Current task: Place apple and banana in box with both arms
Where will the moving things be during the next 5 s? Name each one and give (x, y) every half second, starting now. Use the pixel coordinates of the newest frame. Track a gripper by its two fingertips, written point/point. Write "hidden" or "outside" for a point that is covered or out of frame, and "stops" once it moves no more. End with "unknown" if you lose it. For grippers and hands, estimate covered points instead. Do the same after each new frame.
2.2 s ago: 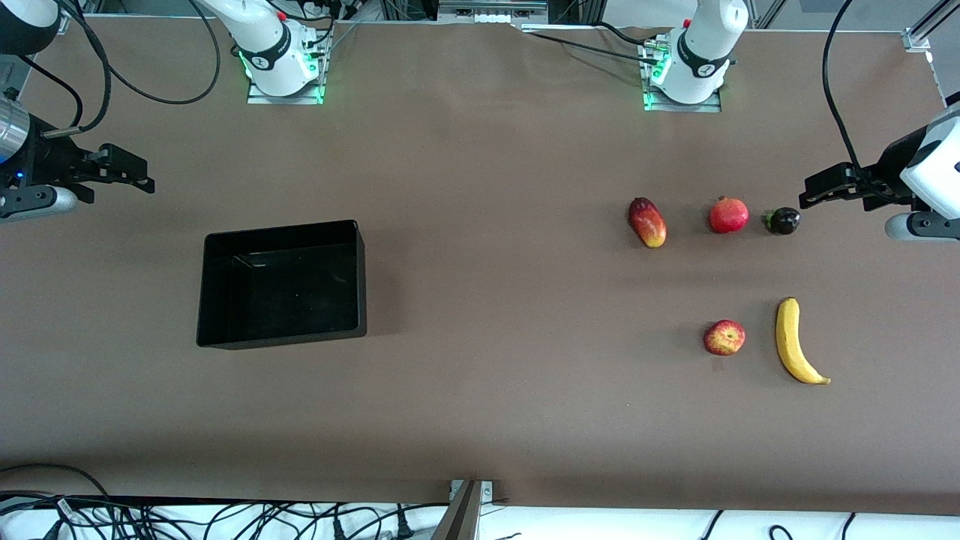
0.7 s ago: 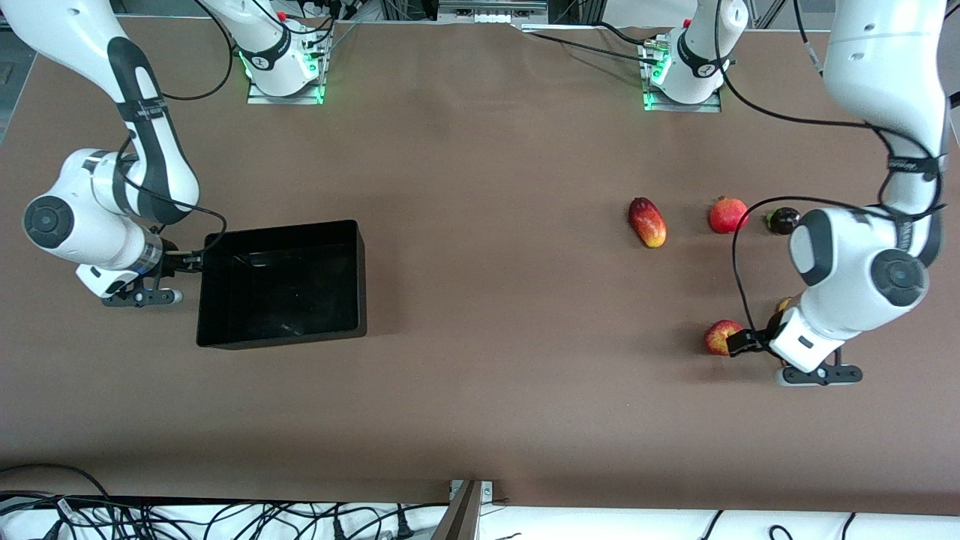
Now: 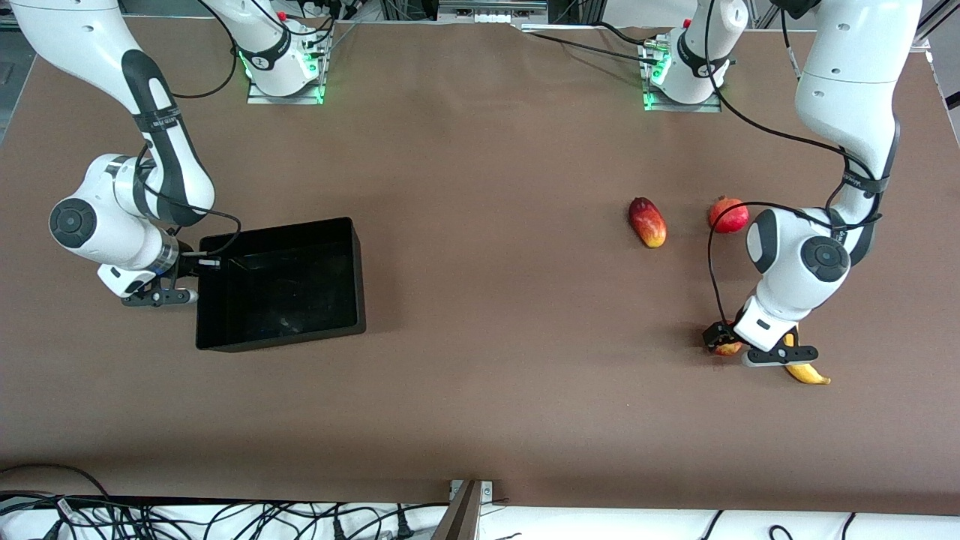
black box: (281, 285) (368, 279) (463, 273) (536, 272) (550, 274) stops
red-yellow apple: (725, 337) (725, 337) (725, 330) (715, 300) (674, 270) (608, 259) hidden hidden hidden (522, 243) (522, 243)
robot's left gripper: (711, 349)/(751, 347) (707, 351)/(741, 347) (708, 349)/(736, 346) (712, 308)/(743, 303) (651, 284)/(682, 273) (592, 276)/(621, 264) (530, 259)/(558, 253) (509, 256)/(536, 253) (506, 259)/(542, 252) (571, 255)/(614, 242) (678, 277)/(725, 271)
robot's right gripper: (207, 275)/(217, 274) (256, 285)/(258, 285) (390, 256)/(392, 256) (470, 252)/(471, 252) (471, 258)/(481, 258) (361, 281)/(402, 287) (224, 240)/(273, 242) (136, 190)/(186, 190) (120, 187)/(174, 185) (110, 189)/(166, 187) (105, 191)/(161, 190)

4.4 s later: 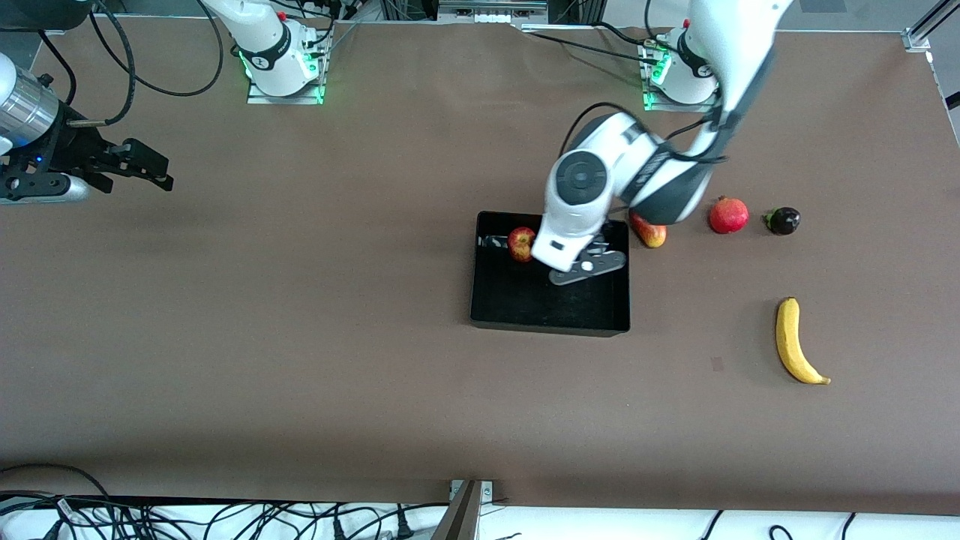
yellow banana: (794, 343) (794, 343) (794, 343) (793, 343) (787, 336) (781, 330) (723, 311) (636, 286) (599, 278) (574, 274) (564, 275)
robot's left gripper: (547, 254)/(589, 241) (656, 273)/(702, 264) (756, 298)/(804, 298) (773, 330)/(818, 335) (775, 341)/(809, 345) (776, 341)/(791, 342) (709, 316)/(725, 314) (619, 294)/(633, 289) (570, 278)/(585, 275) (553, 275)/(567, 274) (548, 274)/(561, 275)

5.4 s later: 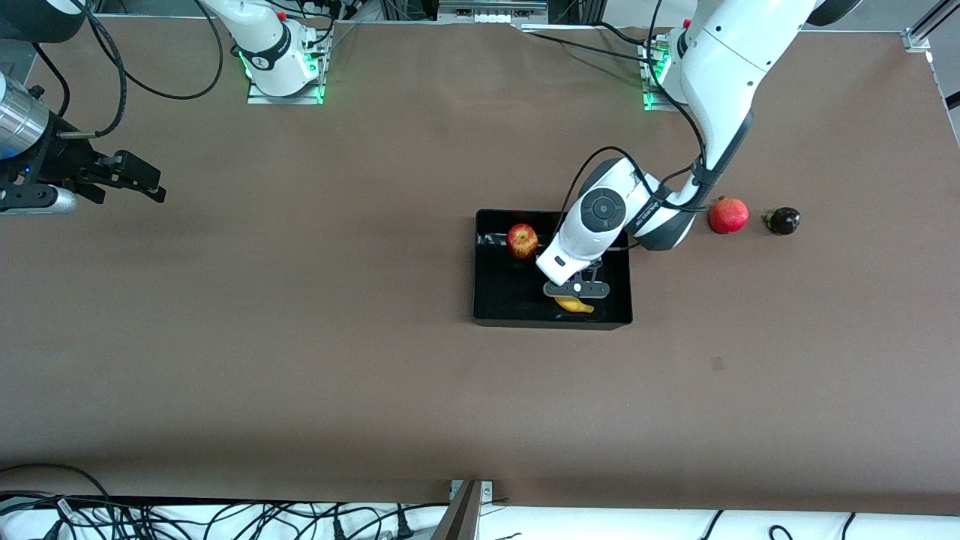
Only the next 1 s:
robot's left gripper: (546, 272)/(572, 272) (579, 258)/(623, 249) (679, 218)/(732, 218)

